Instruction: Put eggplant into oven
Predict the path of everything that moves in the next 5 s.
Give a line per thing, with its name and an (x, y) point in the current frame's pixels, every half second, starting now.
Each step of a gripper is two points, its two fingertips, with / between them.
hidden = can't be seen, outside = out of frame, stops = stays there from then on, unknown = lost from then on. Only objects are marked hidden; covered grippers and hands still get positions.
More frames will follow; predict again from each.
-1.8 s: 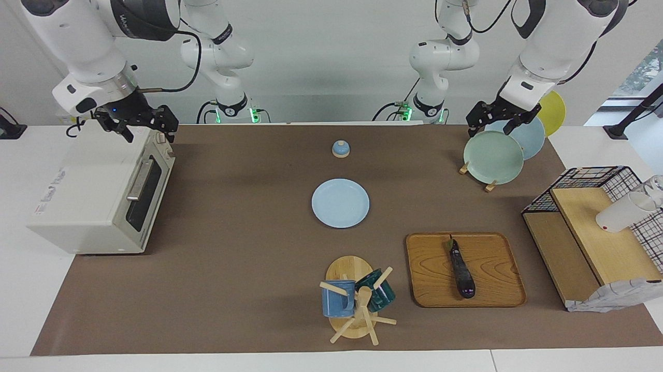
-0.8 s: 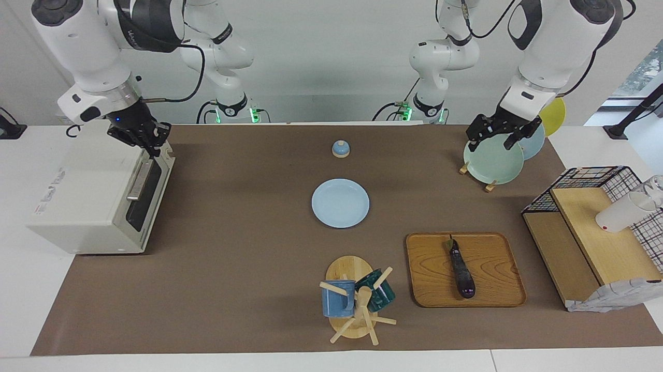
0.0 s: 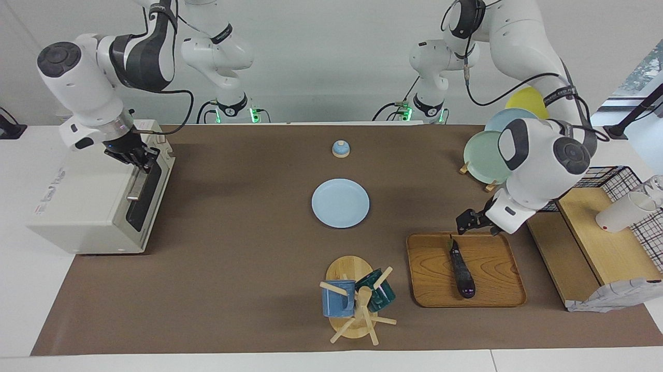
dark purple eggplant: (462, 271) (462, 271) (462, 271) (462, 271) (462, 257) (431, 222) (370, 199) (342, 196) stops
oven door with glass window: (144, 193) (144, 193) (144, 193) (145, 194) (154, 199) (170, 206) (177, 209) stops
robot's left gripper: (462, 234)/(492, 234) (453, 265)/(484, 267) (446, 266)/(475, 270) (451, 267)/(469, 270) (458, 258)/(468, 259) (427, 213)/(437, 212) (356, 197)/(366, 197) (337, 196)/(345, 196) (336, 195)/(346, 195) (355, 197)/(383, 195) (426, 196)/(456, 191)
robot's right gripper: (146, 171)/(146, 171) (141, 176)/(141, 176) (144, 178)/(145, 178) (149, 179)/(149, 179) (185, 191)/(185, 191) (202, 208)/(202, 208) (206, 212)/(206, 212) (210, 218)/(210, 218) (233, 215)/(235, 215) (230, 210)/(253, 211) (252, 205)/(280, 203)

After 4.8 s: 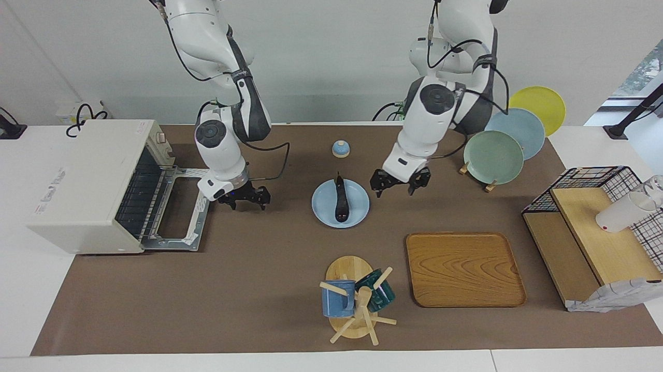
dark purple eggplant: (342, 200) (342, 200) (342, 200) (342, 200) (341, 201) (334, 203) (317, 204) (289, 204) (221, 194) (160, 191) (143, 194)
light blue plate: (341, 203) (341, 203) (341, 203) (341, 203) (340, 203) (333, 206) (316, 207) (287, 207) (219, 196) (166, 191) (150, 193)
robot's left gripper: (402, 196)/(432, 193) (453, 179)/(484, 175) (466, 154)/(498, 151) (468, 136)/(501, 133) (468, 140)/(501, 137) stops
robot's right gripper: (239, 208)/(267, 208) (285, 195)/(314, 194) (341, 198)/(369, 198) (356, 200)/(383, 200) (359, 206)/(376, 205) (365, 207)/(366, 207) (344, 204)/(345, 204) (301, 205)/(301, 205) (237, 192)/(237, 192) (190, 184)/(190, 184) (175, 186)/(176, 186)

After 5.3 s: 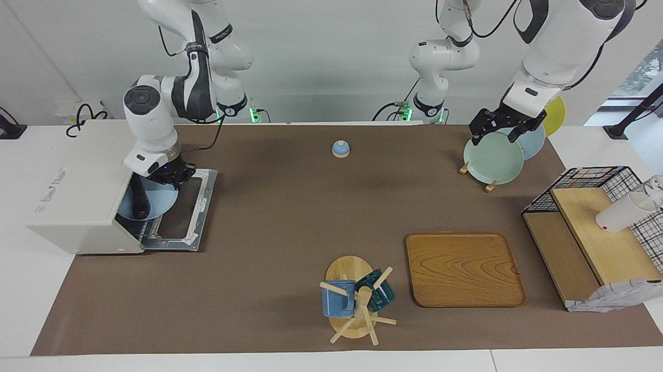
robot's right gripper: (176, 189)/(177, 188) (176, 188)/(177, 188) (174, 188)/(177, 188) (178, 187)/(187, 185) (215, 194)/(215, 194) (219, 207)/(220, 207) (220, 207)/(221, 207) (218, 208)/(218, 207) (216, 208)/(216, 208) stops

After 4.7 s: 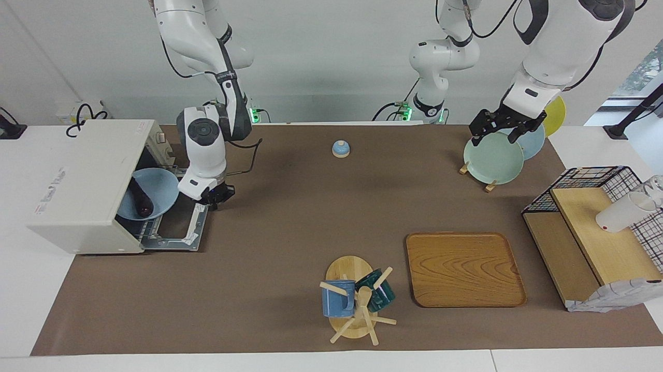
dark purple eggplant: (139, 196) (139, 196) (133, 195) (124, 194) hidden hidden hidden hidden hidden hidden hidden
light blue plate: (147, 194) (147, 194) (142, 193) (127, 191) (119, 191) stops
oven door with glass window: (179, 210) (179, 209) (173, 206) (156, 198) (145, 194) stops
robot's right gripper: (211, 209)/(211, 209) (211, 209)/(211, 209) (205, 205)/(205, 205) (170, 193)/(170, 193) (143, 185)/(143, 185) (142, 162)/(143, 162) (142, 161)/(164, 157) (136, 152)/(175, 148) (137, 142)/(176, 138) stops

